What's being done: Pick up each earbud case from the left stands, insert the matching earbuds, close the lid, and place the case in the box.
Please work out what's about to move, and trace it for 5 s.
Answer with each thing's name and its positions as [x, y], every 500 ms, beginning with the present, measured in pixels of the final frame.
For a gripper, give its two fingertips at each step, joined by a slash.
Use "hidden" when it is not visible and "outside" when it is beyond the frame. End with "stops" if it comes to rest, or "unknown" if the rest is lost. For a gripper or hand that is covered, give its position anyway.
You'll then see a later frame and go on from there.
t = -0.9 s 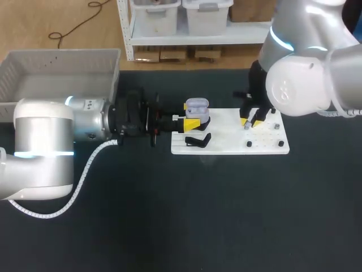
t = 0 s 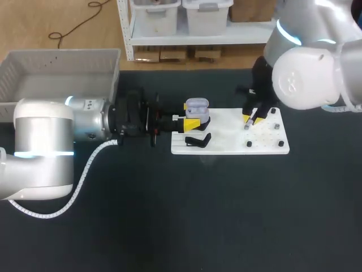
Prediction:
lavender earbud: [249, 122] [247, 102] [244, 82] [229, 79] [211, 80] [197, 83] [193, 93] [191, 100] [192, 105] stops
robot's right gripper: [247, 122]/[252, 123] [250, 107]/[255, 108] [245, 81]/[250, 83] [214, 81]/[220, 82] [210, 76]/[216, 77] [191, 84]/[197, 83] [188, 95]/[194, 94] [186, 101]/[192, 99] [188, 106]/[194, 104] stops

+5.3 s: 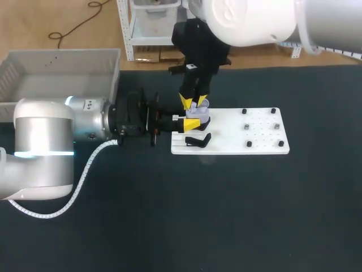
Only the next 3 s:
robot's right gripper: [189, 107]/[194, 106] [186, 109]/[196, 107] [174, 107]/[205, 98] [186, 95]/[223, 91] [200, 87]/[237, 87] [200, 98]/[236, 98] [199, 93]/[236, 93]

